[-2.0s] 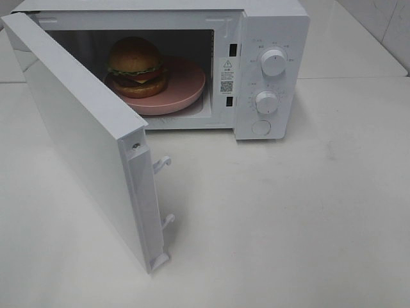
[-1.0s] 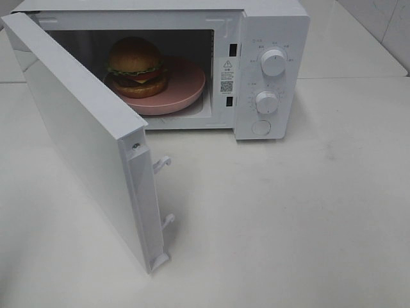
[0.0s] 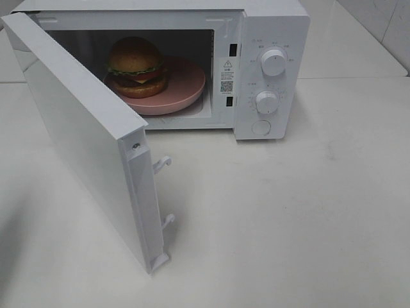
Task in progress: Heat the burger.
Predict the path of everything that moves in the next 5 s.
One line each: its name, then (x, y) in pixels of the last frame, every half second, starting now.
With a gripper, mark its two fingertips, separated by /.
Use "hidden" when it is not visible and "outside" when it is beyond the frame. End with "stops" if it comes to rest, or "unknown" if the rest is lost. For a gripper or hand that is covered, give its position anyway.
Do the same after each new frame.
white microwave door: (88, 136) (88, 136) (113, 121) (122, 103) (131, 84) (133, 79) stops
left gripper: outside (14, 122)/(18, 128) (85, 114)/(89, 120) (132, 92)/(137, 97) (180, 70)/(186, 73) (196, 66)/(201, 68) (203, 65)/(209, 68) (224, 150)/(233, 156) (170, 180)/(178, 186) (10, 90)/(18, 95) outside

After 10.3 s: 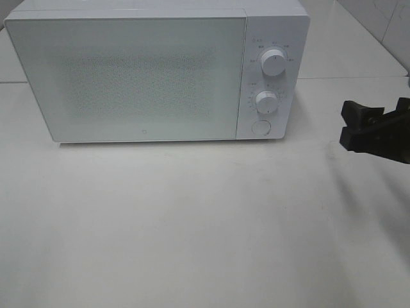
right gripper: (347, 105)/(402, 101) (313, 109)/(366, 106) (279, 112)/(330, 111) (249, 113)/(298, 112) (242, 104)/(289, 103) (248, 98)/(284, 99) (256, 97)/(277, 101) (259, 92)/(275, 105) (263, 90)/(263, 112) (268, 90)/(260, 112) (269, 90)/(259, 112)

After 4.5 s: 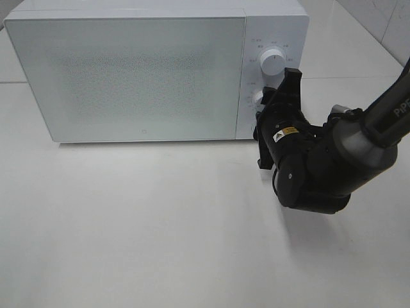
right gripper: (268, 90)/(260, 112) (269, 90)/(259, 112) (269, 90)/(259, 112) (267, 89)/(261, 116) (261, 83)/(263, 130) (248, 133)/(257, 129) (265, 171)/(288, 139) (302, 200)/(343, 159) outside outside outside

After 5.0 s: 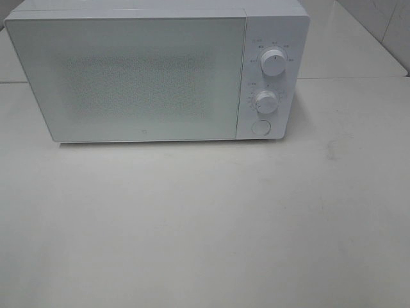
right gripper: outside outside outside outside (358, 86)/(364, 84) (314, 119)/(319, 118) (270, 134)/(275, 135) (265, 131)/(270, 132) (273, 136)/(276, 141) (275, 141)/(277, 148) (269, 132)/(270, 139)

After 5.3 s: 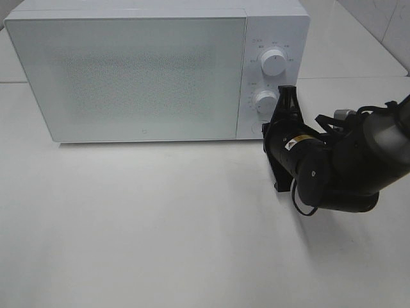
white microwave door: (133, 78) (133, 78) (133, 78) (125, 99) (108, 124) (96, 133) stops
right gripper: (265, 126)/(265, 132) (258, 122)/(259, 128) (259, 123)/(259, 129) (258, 122)/(258, 128) (257, 123)/(257, 129) (254, 133)/(256, 134) (261, 131)/(263, 127) (282, 107)/(279, 106) (299, 86)/(292, 85) (263, 100)/(258, 55) (228, 115)/(224, 25)

